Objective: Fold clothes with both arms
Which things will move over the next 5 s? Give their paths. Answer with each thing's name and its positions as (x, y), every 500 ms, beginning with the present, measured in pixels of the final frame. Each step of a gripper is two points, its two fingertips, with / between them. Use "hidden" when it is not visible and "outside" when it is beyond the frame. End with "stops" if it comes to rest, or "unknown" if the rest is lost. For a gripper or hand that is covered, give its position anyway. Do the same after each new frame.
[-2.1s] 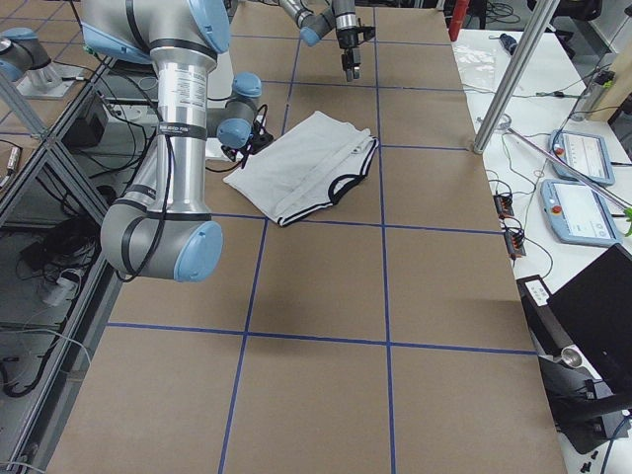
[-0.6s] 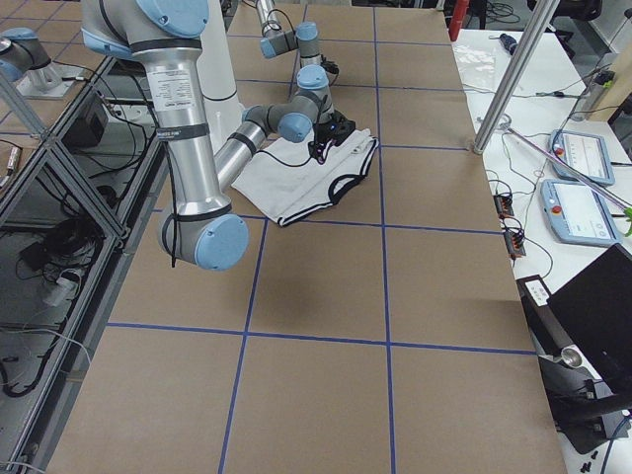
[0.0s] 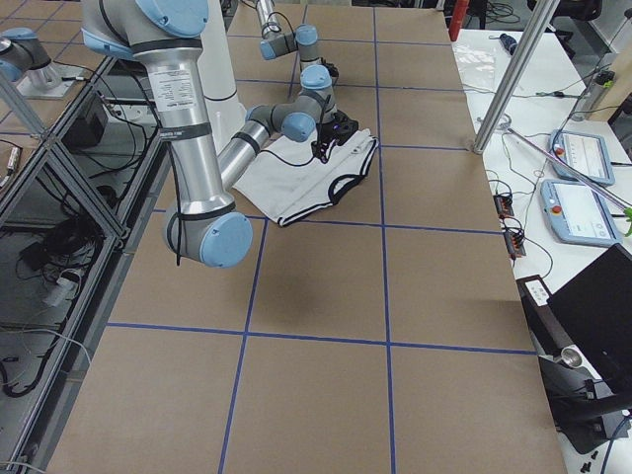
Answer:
grey T-shirt with black trim: (304, 167) (304, 167) (307, 166) (315, 161) (324, 157) (335, 155) (346, 154) (355, 152) stops
robot's left gripper: (314, 112)/(321, 117) (317, 113)/(322, 116) (321, 114)/(322, 114) (330, 109)/(330, 109) (368, 101)/(368, 101) (411, 108)/(411, 108) (418, 109)/(420, 111) (406, 102)/(409, 106) (396, 98)/(399, 100) stops
robot's right gripper: (343, 143)/(326, 160) (343, 143)/(326, 160) (343, 143)/(326, 160) (344, 144)/(327, 161) (345, 141)/(329, 158) (351, 140)/(335, 157) (356, 132)/(341, 151) (355, 132)/(343, 151) (338, 138)/(336, 155) (316, 140)/(320, 154) (297, 141)/(303, 154)

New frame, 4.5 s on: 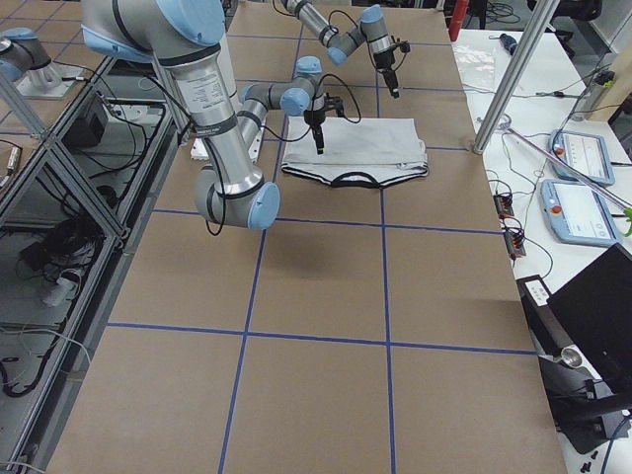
robot's right gripper: (315, 139)/(319, 154) (296, 141)/(303, 154) (291, 147)/(297, 159) (289, 153)/(295, 165) (288, 157)/(295, 169) (291, 167)/(297, 178) (295, 176)/(302, 187) (306, 160)/(309, 173) (312, 148)/(301, 163) (306, 150)/(291, 164) (301, 155)/(285, 168)

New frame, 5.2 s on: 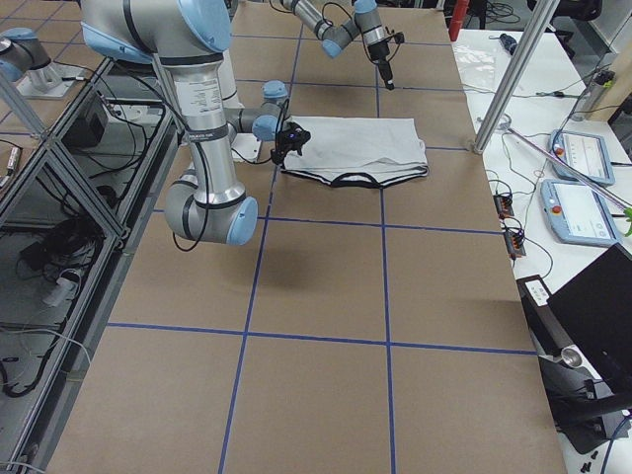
robot's left gripper: (390, 90)/(392, 91) (390, 90)/(392, 91) (390, 89)/(392, 91) (373, 89)/(377, 88) (320, 103)/(325, 103) (291, 111)/(296, 114) (285, 115)/(290, 119) (286, 117)/(291, 120) (289, 117)/(293, 119) stops
robot's right gripper: (299, 157)/(284, 169) (297, 159)/(285, 168) (292, 161)/(290, 162) (292, 155)/(290, 157) stops

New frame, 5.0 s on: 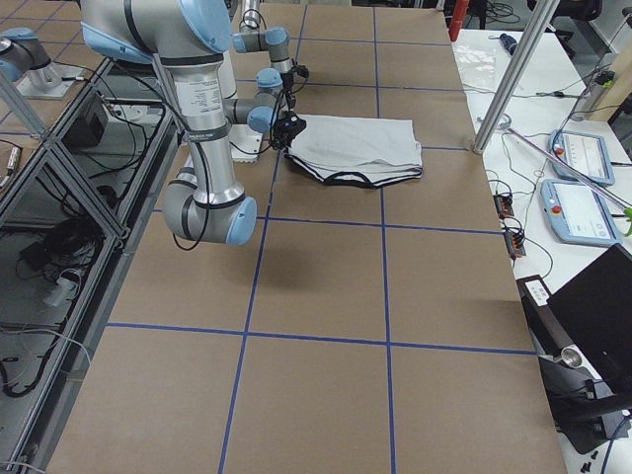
grey T-shirt with black trim: (354, 150) (353, 150) (352, 151) (352, 151) (356, 151) (361, 151) (364, 151) stops
robot's left gripper: (292, 117)/(292, 117) (291, 108)/(291, 108) (286, 90)/(286, 90) (317, 85)/(318, 85) (347, 82)/(347, 82) (359, 94)/(359, 95) (368, 100)/(368, 100) (371, 100)/(372, 100) (382, 100)/(384, 101) (397, 86)/(400, 89) (398, 64)/(398, 68)
robot's right gripper: (289, 151)/(287, 153) (289, 149)/(287, 151) (283, 133)/(281, 134) (314, 126)/(311, 128) (342, 133)/(340, 135) (359, 139)/(357, 140) (376, 143)/(374, 145) (385, 146)/(383, 148) (397, 152)/(392, 159) (433, 168)/(425, 187) (436, 213)/(434, 237)

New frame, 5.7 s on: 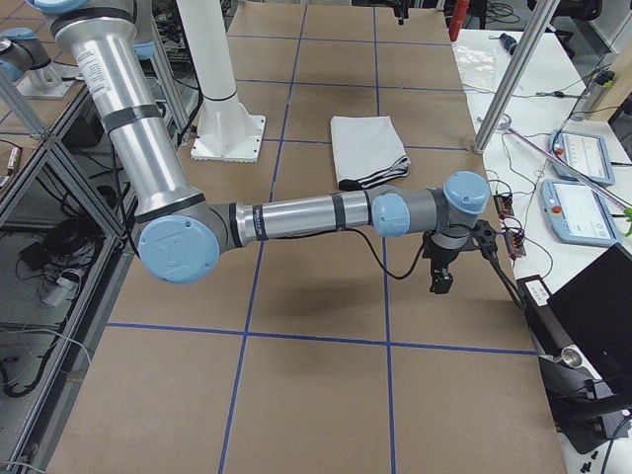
robot's left gripper: (405, 18)/(400, 23) (392, 3)/(385, 10) outside outside outside outside outside stops
robot's right gripper: (423, 260)/(431, 291) (398, 259)/(405, 291) (390, 266)/(397, 298) (382, 274)/(388, 307) (378, 281)/(383, 314) (378, 283)/(383, 316) (378, 286)/(382, 320) (373, 295)/(377, 328) (371, 296)/(376, 330) (379, 296)/(386, 330) (384, 294)/(391, 328)

